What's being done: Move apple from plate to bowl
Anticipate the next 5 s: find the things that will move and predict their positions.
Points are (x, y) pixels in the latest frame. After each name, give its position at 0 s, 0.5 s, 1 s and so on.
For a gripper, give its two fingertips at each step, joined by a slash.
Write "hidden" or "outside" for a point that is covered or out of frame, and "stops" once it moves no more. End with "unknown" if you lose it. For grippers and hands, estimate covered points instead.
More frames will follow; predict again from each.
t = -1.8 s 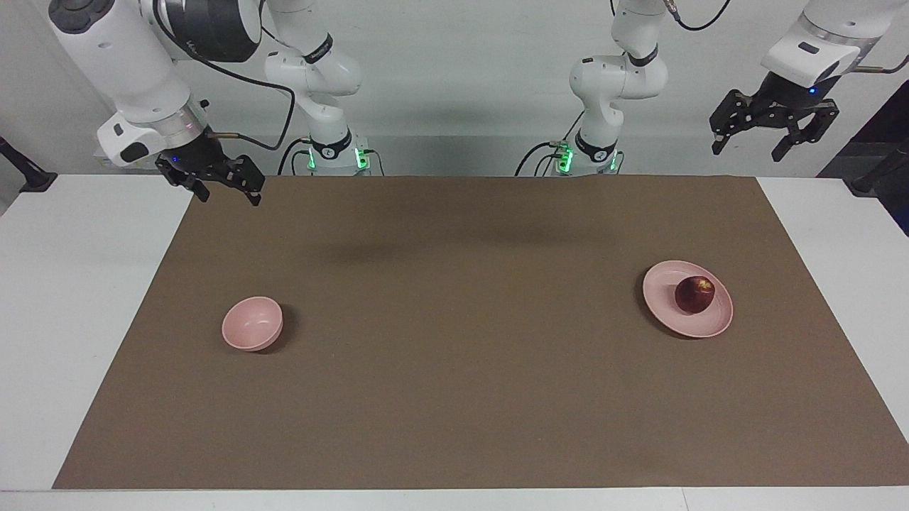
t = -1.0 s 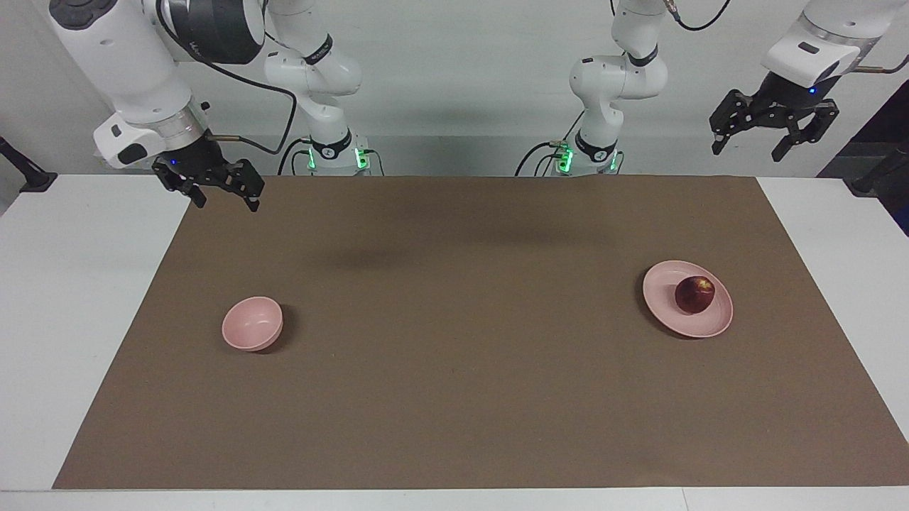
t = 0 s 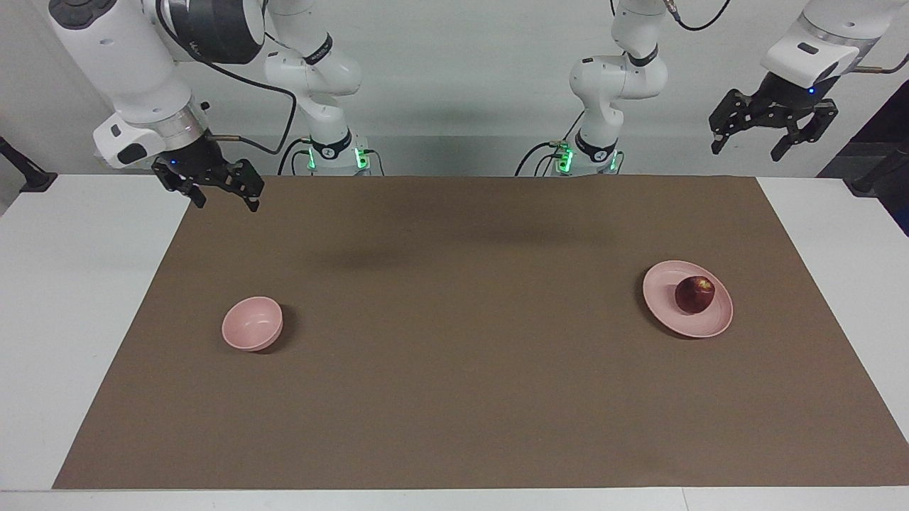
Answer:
red apple: (695, 294) (695, 294) (695, 294) (695, 294) (695, 294) (695, 294) (695, 294) (694, 294) (690, 290) (655, 279) (573, 260)
robot's left gripper: (718, 150)/(774, 156) (718, 150)/(774, 156) (724, 172)/(780, 179) (720, 210)/(771, 219) (697, 241)/(743, 250) (680, 263)/(724, 271) (685, 290)/(727, 296) (681, 299)/(713, 304) (685, 299)/(713, 303) (646, 278)/(675, 285) (562, 263)/(587, 272)
robot's right gripper: (205, 204)/(254, 208) (205, 204)/(254, 207) (205, 204)/(254, 208) (205, 204)/(255, 207) (205, 204)/(255, 207) (207, 205)/(256, 207) (228, 207)/(276, 209) (266, 202)/(304, 211) (306, 199)/(333, 216) (338, 195)/(356, 219) (375, 206)/(387, 233)

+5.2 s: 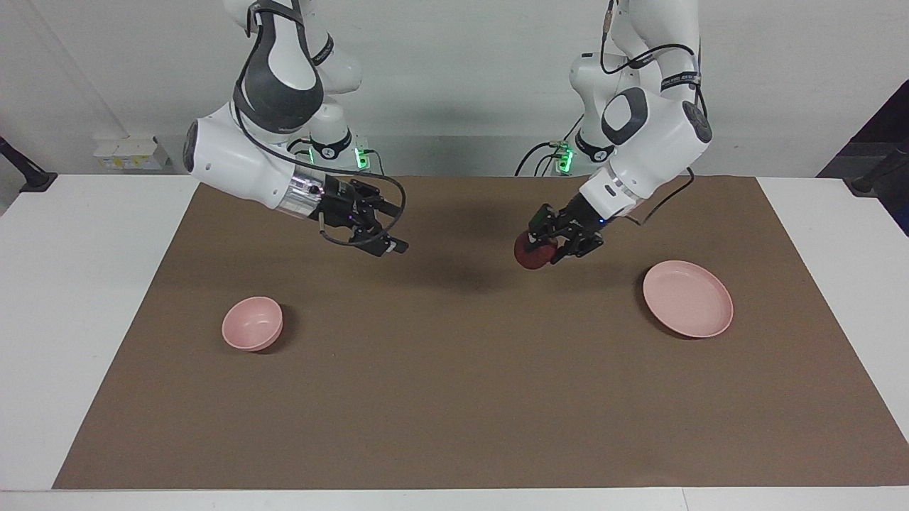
red apple: (534, 250) (476, 236) (467, 238) (459, 241) (459, 239) (458, 238) (460, 238) (453, 235) (408, 230) (354, 241) (295, 265)
robot's left gripper: (526, 251)/(549, 261) (471, 235)/(493, 247) (456, 232)/(477, 245) (455, 241)/(475, 253) (450, 244)/(470, 255) (449, 243)/(471, 254) (456, 233)/(488, 251) (534, 235)/(574, 247) (586, 238)/(630, 249) (612, 241)/(659, 249) (689, 195)/(742, 203)
robot's right gripper: (399, 214)/(406, 246) (428, 235)/(430, 270) (450, 240)/(450, 275) (459, 233)/(460, 267) (460, 231)/(464, 260) (460, 233)/(464, 259) (462, 232)/(467, 257) (459, 230)/(465, 255) (407, 222)/(419, 244) (345, 241)/(361, 260) (286, 265)/(311, 279)

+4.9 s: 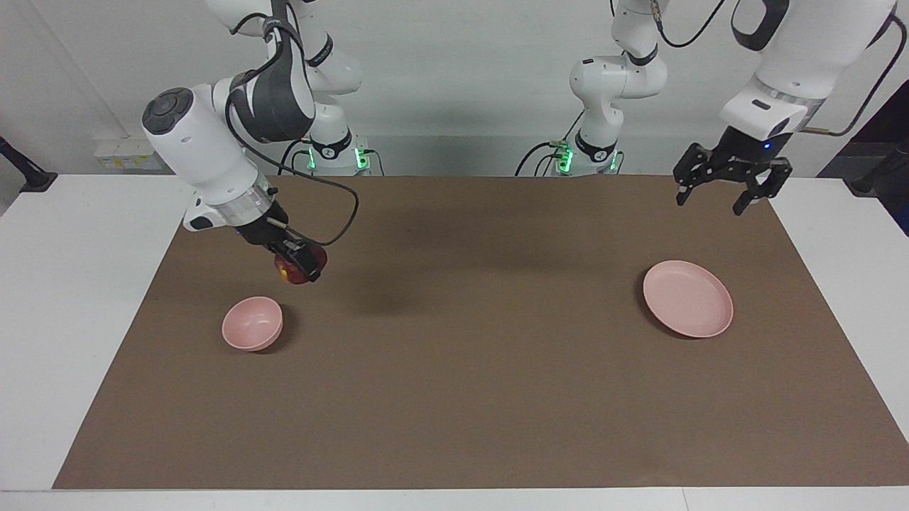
red apple: (300, 261) (254, 302) (223, 322) (219, 334) (228, 338) (244, 329) (250, 329) (251, 329) (257, 327) stops
robot's left gripper: (682, 202)/(735, 211) (712, 159)/(767, 166) (719, 161)/(775, 166) (720, 164)/(777, 170) (722, 156)/(779, 162) stops
robot's right gripper: (291, 263)/(316, 277) (245, 303)/(277, 314) (211, 326)/(245, 335) (207, 338)/(241, 346) (219, 342)/(254, 349) (229, 325)/(262, 332) (240, 324)/(272, 331) (237, 325)/(275, 333) (222, 317)/(263, 325) (208, 290)/(254, 298) (204, 230)/(253, 236)

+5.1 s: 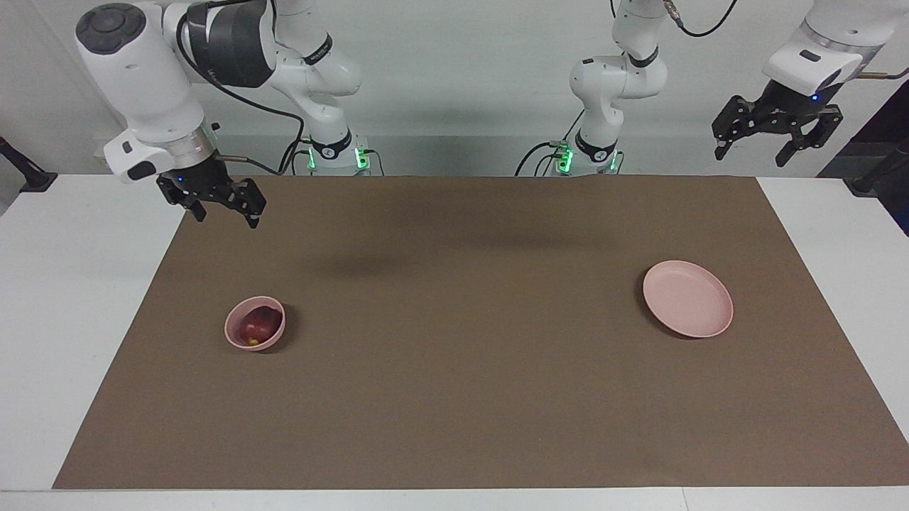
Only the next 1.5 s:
robot's right gripper: (204, 219)/(254, 225) (206, 212)/(255, 218) (207, 211)/(256, 217) (209, 199)/(258, 205)

